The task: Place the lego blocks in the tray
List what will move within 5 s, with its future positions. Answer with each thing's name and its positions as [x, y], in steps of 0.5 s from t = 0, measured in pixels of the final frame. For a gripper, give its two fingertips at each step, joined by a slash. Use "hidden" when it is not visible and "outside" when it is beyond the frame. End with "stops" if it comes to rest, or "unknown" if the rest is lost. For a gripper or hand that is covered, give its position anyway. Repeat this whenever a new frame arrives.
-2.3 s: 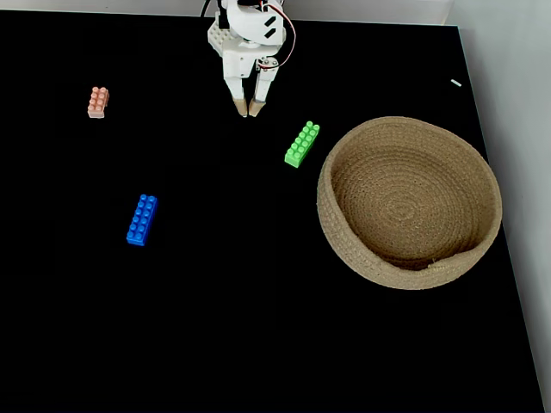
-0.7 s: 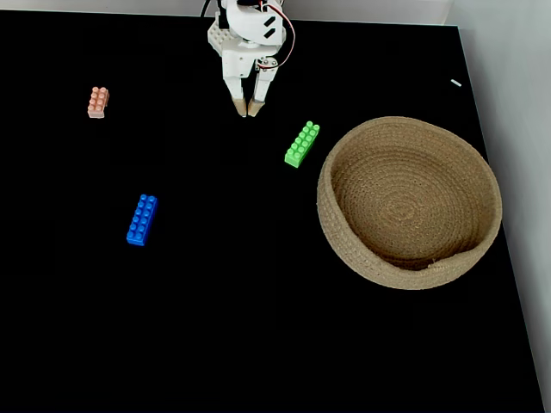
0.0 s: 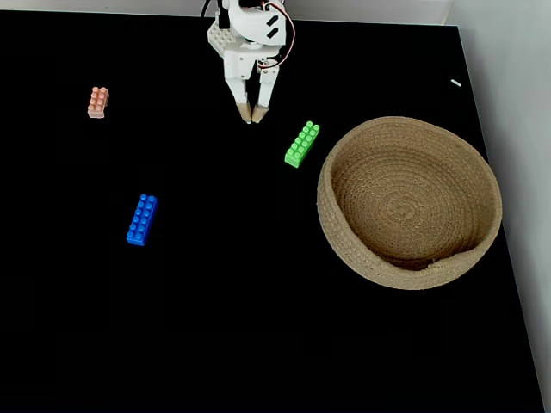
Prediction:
green lego block: [302, 144] [302, 144] [302, 144] [302, 144] [296, 144] [279, 128] [339, 146] [398, 175] [427, 207] [439, 219] [439, 219]
white robot gripper: [249, 123]/[256, 122] [263, 122]/[287, 127] [275, 124]/[314, 134] [281, 136]/[316, 151] [283, 145]/[306, 157] [268, 133]/[291, 142] [326, 155]/[355, 154] [334, 174]/[371, 170] [234, 176]/[284, 179] [159, 189]/[212, 199] [127, 199]/[179, 209]

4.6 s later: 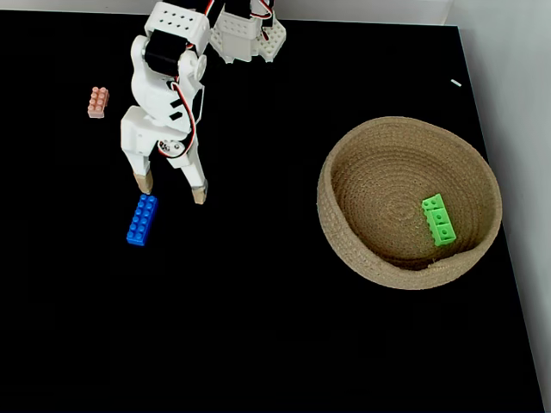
blue lego block: [142, 219] [142, 219] [143, 220] [140, 223] [164, 222] [322, 189] [372, 197] [377, 200] stops
white robot gripper: [147, 194]/[200, 204] [122, 200]/[174, 211] [131, 208]/[175, 218] [132, 215]/[162, 224] [155, 214]/[181, 222] [307, 187]/[336, 185] [363, 169]/[415, 153] [249, 153]/[310, 152] [169, 136]/[228, 143] [133, 117]/[189, 125] [98, 99]/[150, 106]

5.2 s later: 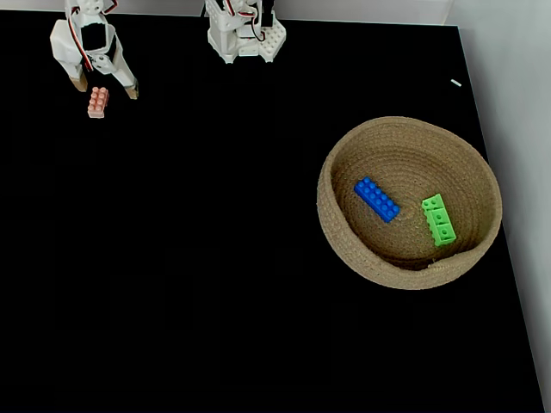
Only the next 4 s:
pink lego block: [98, 102] [98, 102] [87, 106] [115, 122] [224, 164] [348, 183] [355, 237] stops
white robot gripper: [84, 91]/[134, 99] [82, 98]/[127, 105] [77, 113]/[98, 120] [103, 129]/[127, 136] [210, 174]/[239, 177] [331, 184]/[363, 180] [306, 186]/[361, 179] [204, 163]/[211, 163] [223, 132]/[230, 132]

